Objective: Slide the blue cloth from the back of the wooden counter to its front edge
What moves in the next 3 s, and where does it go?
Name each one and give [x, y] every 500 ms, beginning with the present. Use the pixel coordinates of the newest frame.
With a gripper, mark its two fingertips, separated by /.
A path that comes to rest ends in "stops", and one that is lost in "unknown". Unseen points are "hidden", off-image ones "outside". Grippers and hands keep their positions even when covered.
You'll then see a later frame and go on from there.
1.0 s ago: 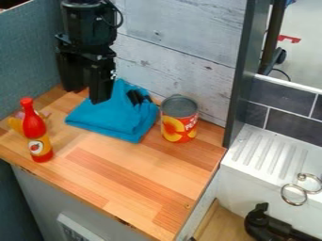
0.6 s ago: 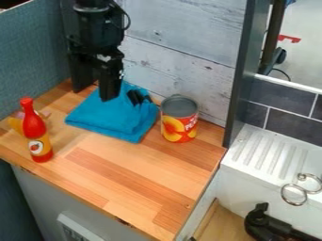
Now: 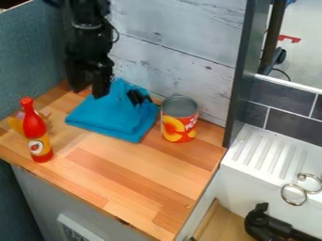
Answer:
blue folded cloth: [115, 113] [115, 113] [115, 113] [115, 114] [123, 131] [125, 158] [126, 174]
orange peach can: [180, 119] [180, 119] [180, 119] [180, 119] [186, 122] [188, 123] [189, 123]
small black clip: [138, 97] [138, 97] [138, 97] [139, 97] [146, 112] [150, 134] [151, 148]
black robot gripper: [77, 92]/[100, 98] [78, 96]/[101, 106] [80, 113]/[103, 122] [83, 122]/[105, 130] [91, 141]/[113, 149] [88, 169]/[114, 178] [87, 186]/[115, 196]

